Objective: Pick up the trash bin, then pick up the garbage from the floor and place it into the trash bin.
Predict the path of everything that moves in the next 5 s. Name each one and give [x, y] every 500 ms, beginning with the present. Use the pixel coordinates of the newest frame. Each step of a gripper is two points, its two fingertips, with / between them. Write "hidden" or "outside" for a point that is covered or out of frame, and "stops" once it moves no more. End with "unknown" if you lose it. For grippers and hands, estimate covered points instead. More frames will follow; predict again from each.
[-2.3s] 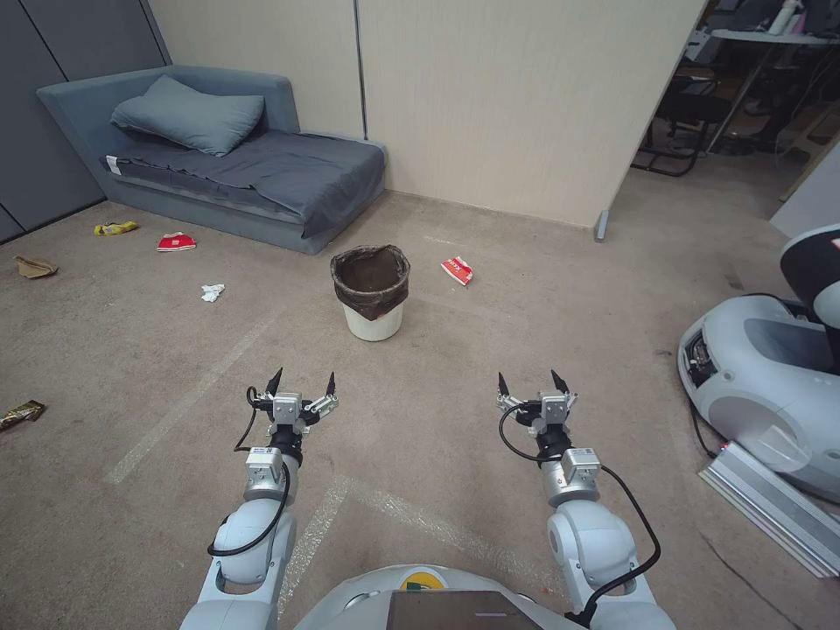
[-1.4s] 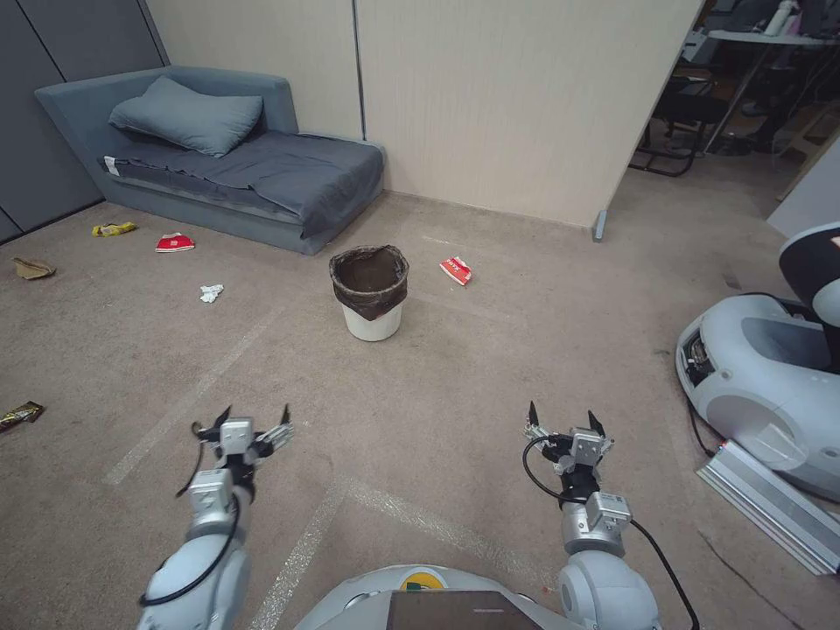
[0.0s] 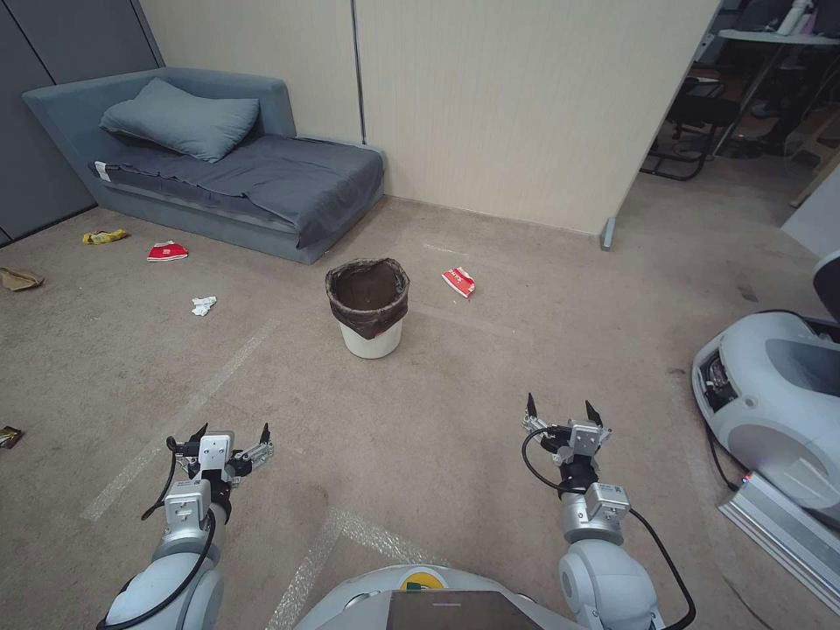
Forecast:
white trash bin with black liner: [367, 307] [366, 322] [364, 337] [362, 357] [359, 383] [356, 409] stops
flattened red paper cup: [459, 281] [462, 292] [464, 303] [468, 317] [472, 335] [476, 353] stops
robot's left gripper: [207, 426]/[269, 422] [205, 428]/[267, 424] [203, 429]/[265, 425] [203, 430]/[265, 426] [203, 432]/[264, 427] [203, 432]/[264, 428] [252, 388]/[307, 389] [286, 382]/[331, 382] [292, 380]/[334, 378] [292, 390]/[333, 385] [298, 402]/[328, 399]

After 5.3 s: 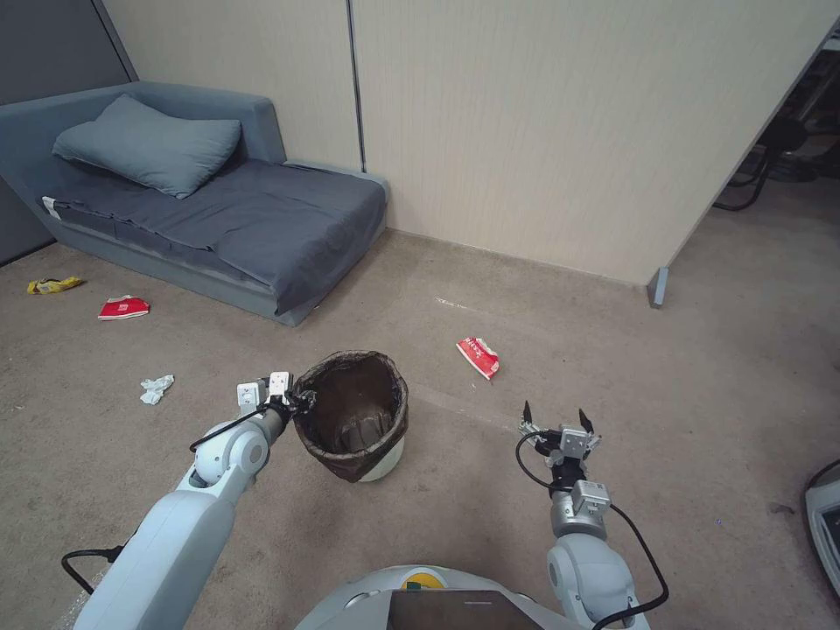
white trash bin with black liner: [352, 415] [352, 413] [357, 407] [358, 390] [354, 379] [354, 379] [354, 380] [353, 381] [353, 381] [351, 386] [353, 391]
flattened red paper cup: [479, 357] [476, 356] [476, 356] [476, 356] [477, 358] [479, 371] [481, 389] [486, 418] [487, 425] stops
robot's left gripper: [307, 403]/[323, 401] [312, 397]/[313, 397] [313, 375]/[313, 375] [319, 346]/[319, 346] [302, 329]/[302, 329] [303, 332]/[303, 332] [302, 331]/[302, 331] [301, 332]/[301, 332] [300, 333]/[300, 333] [299, 339]/[299, 339] [303, 343]/[303, 343]
robot's right gripper: [578, 411]/[527, 403] [581, 410]/[529, 401] [582, 409]/[530, 400] [583, 408]/[531, 400] [577, 405]/[525, 399] [578, 402]/[526, 396] [578, 401]/[526, 395] [577, 401]/[525, 395] [579, 399]/[527, 393] [584, 367]/[531, 363] [541, 354]/[499, 352]

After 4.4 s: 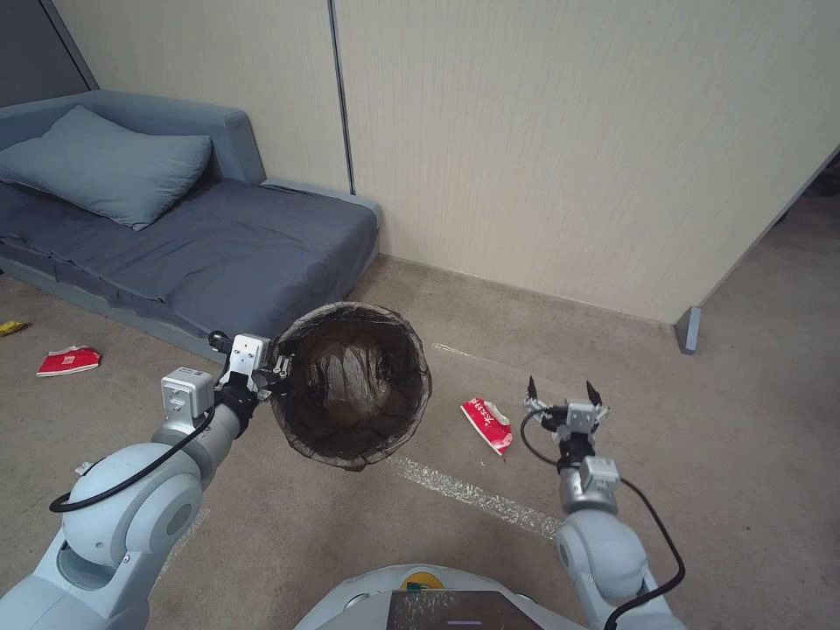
flattened red paper cup: [487, 425] [487, 425] [487, 425] [487, 425] [487, 425] [487, 425] [490, 423] [493, 420] [498, 415] [505, 407] [517, 372]
robot's right gripper: [586, 379]/[532, 374] [551, 355]/[507, 352] [504, 369]/[466, 368] [532, 416]/[494, 417] [522, 422]/[484, 425] [523, 416]/[485, 419] [527, 416]/[490, 420] [521, 414]/[496, 418] [514, 409]/[508, 411] [517, 409]/[517, 409] [529, 386]/[529, 386]

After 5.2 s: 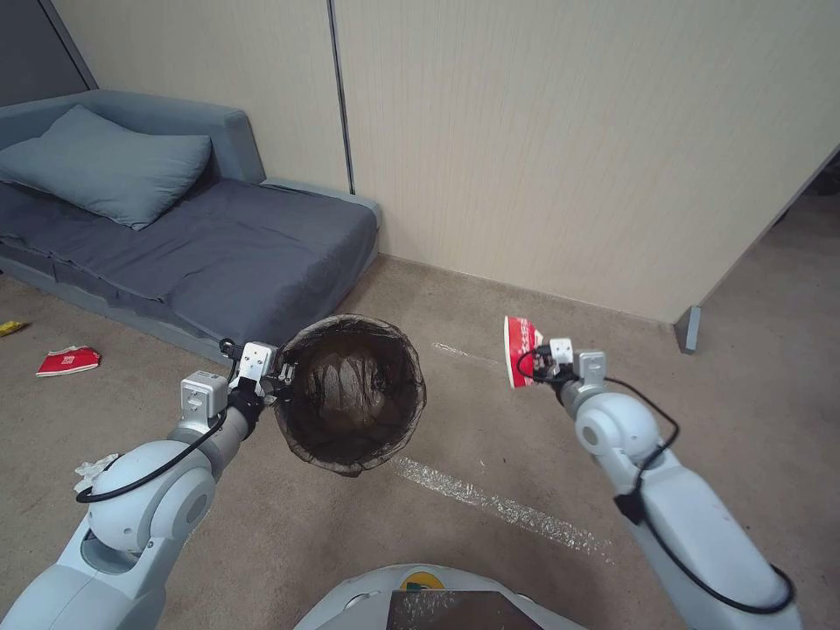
flattened red paper cup: [524, 350] [464, 301] [386, 324] [342, 361] [338, 383] [344, 394] [347, 403] [350, 410] [349, 414] stops
robot's left gripper: [302, 347]/[302, 347] [304, 354]/[305, 354] [304, 355]/[305, 355] [300, 350]/[301, 350] [296, 346]/[296, 346] [294, 346]/[294, 346] [294, 348]/[294, 348] [287, 349]/[288, 349] [286, 355]/[286, 355] [282, 360]/[283, 360] [280, 361]/[280, 361]
robot's right gripper: [536, 355]/[536, 355] [485, 303]/[484, 303] [408, 320]/[408, 320] [355, 358]/[355, 358] [357, 380]/[357, 380] [368, 363]/[355, 373] [389, 317]/[353, 337] [559, 237]/[510, 236] [634, 313]/[578, 302] [634, 334]/[573, 327] [631, 328]/[569, 324]

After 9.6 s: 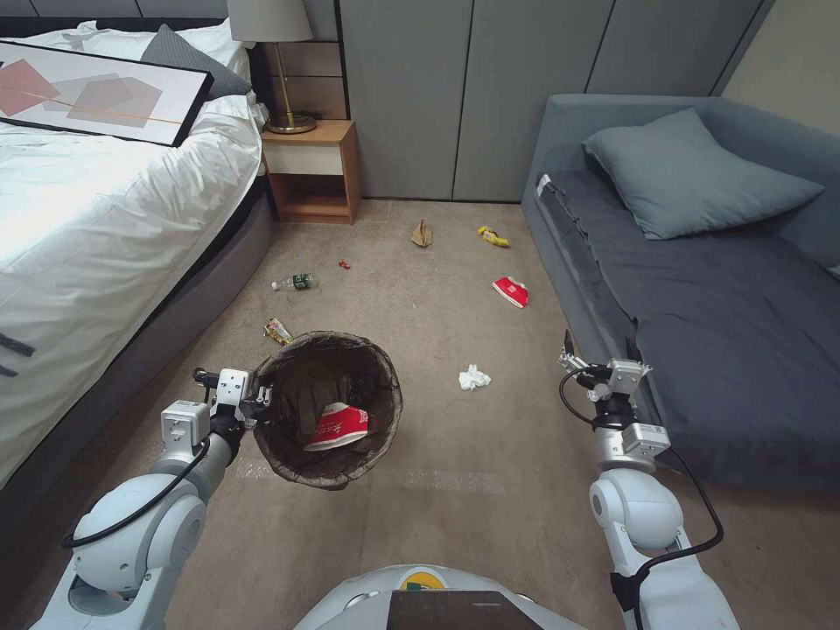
robot's right gripper: [628, 338]/[570, 331] [625, 339]/[567, 332] [625, 340]/[567, 334] [618, 342]/[561, 336] [552, 370]/[507, 365] [520, 412]/[481, 406] [517, 441]/[478, 435] [511, 464]/[472, 457] [511, 477]/[471, 471] [514, 478]/[475, 472] [512, 483]/[474, 478]

